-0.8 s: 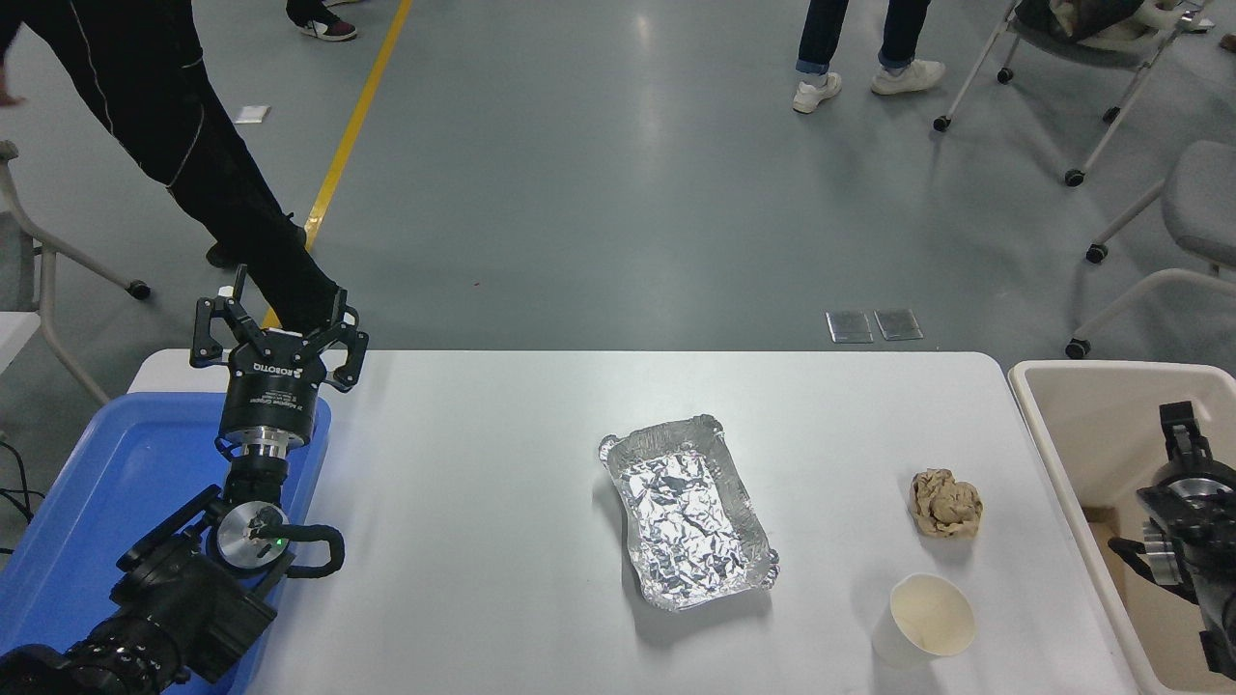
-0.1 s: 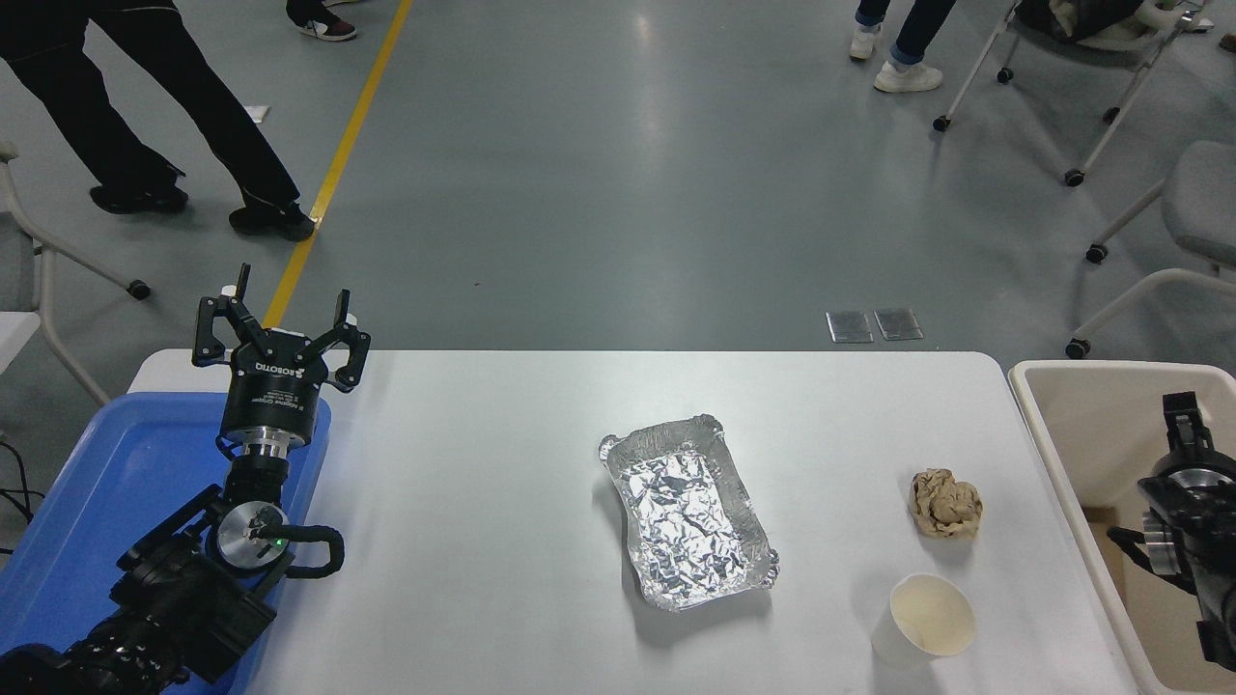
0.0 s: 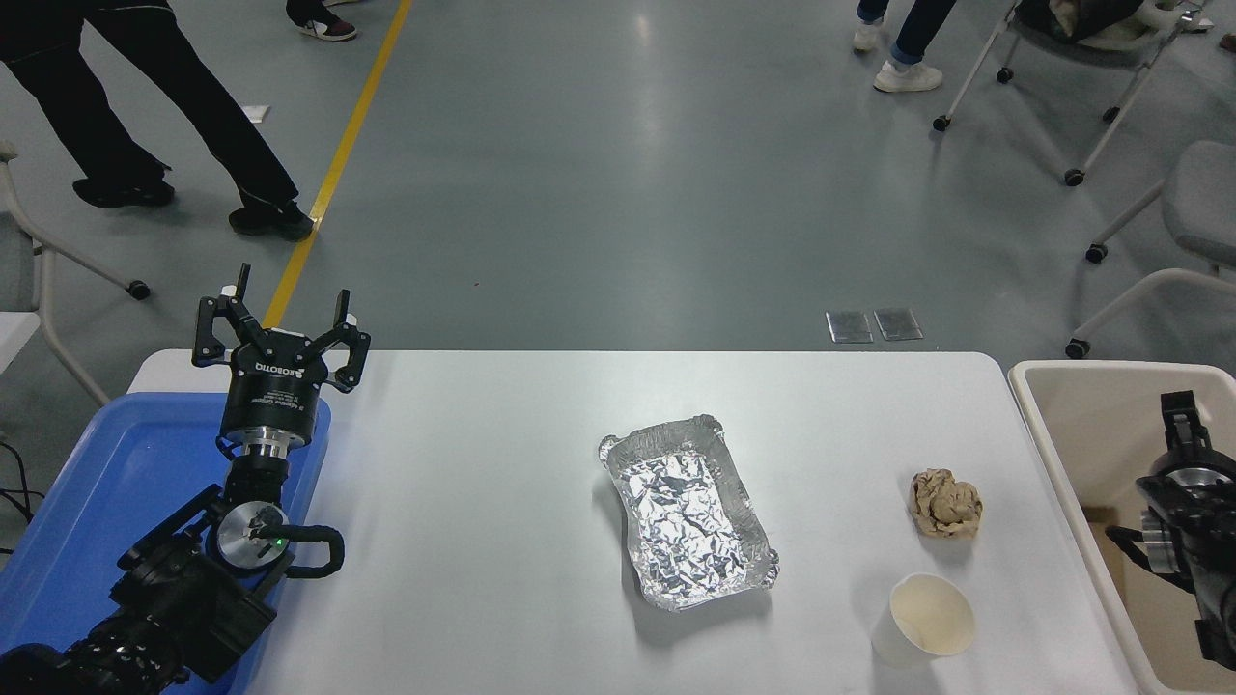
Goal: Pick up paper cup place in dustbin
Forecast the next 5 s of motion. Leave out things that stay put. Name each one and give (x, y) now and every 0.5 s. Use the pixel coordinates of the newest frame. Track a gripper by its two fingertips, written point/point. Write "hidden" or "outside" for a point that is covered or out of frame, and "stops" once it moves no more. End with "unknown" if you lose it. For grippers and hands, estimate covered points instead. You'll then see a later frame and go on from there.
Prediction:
right gripper: (1176, 394)/(1109, 531) (1132, 365)/(1082, 514) (1077, 323)/(1057, 476) (926, 287)/(1036, 425) (896, 327)/(1004, 407) (879, 367)/(982, 396) (902, 401)/(1005, 424) (905, 501)/(1000, 531) (912, 580)/(1003, 611) (920, 606)/(1009, 635) (936, 626)/(972, 641)

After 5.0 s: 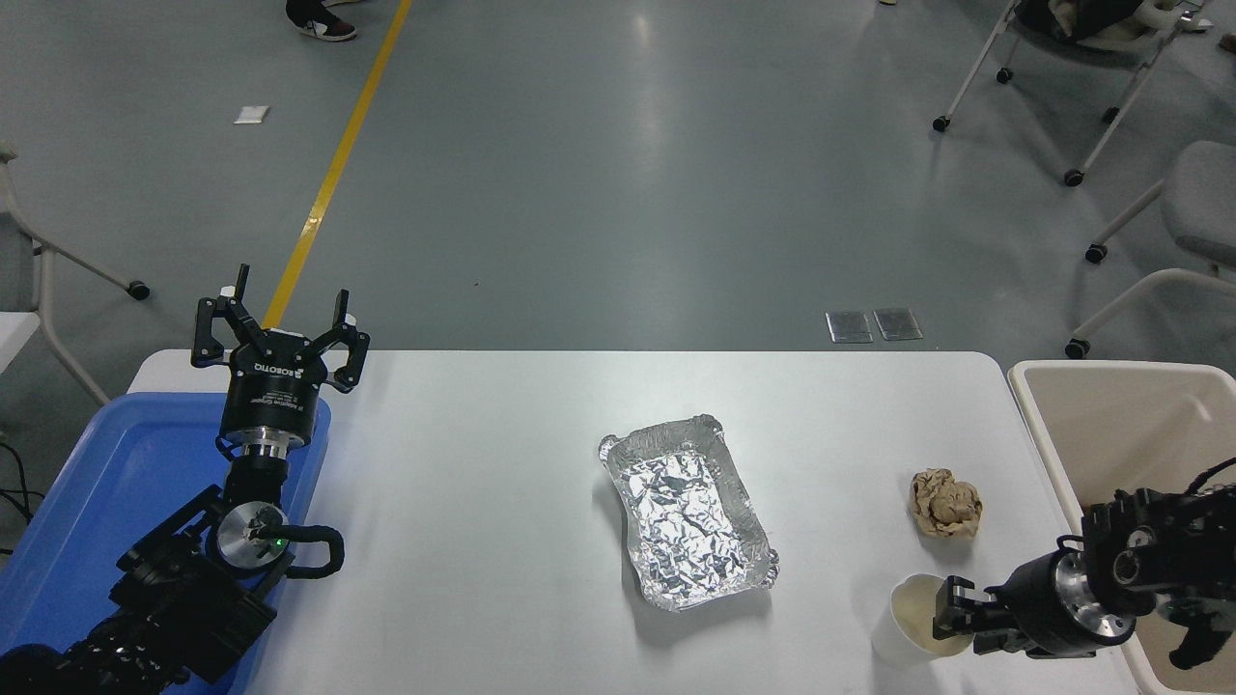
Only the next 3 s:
white paper cup: (923, 620) (937, 581) (949, 397) (996, 293) (1080, 322) (1151, 420) (1115, 548)
right gripper: (937, 627)/(970, 641) (962, 592)/(978, 596) (981, 403)/(1002, 408) (1029, 298)/(1051, 303) (1110, 330)/(1127, 335) (1155, 418)/(1166, 425) (1138, 478)/(1179, 512)

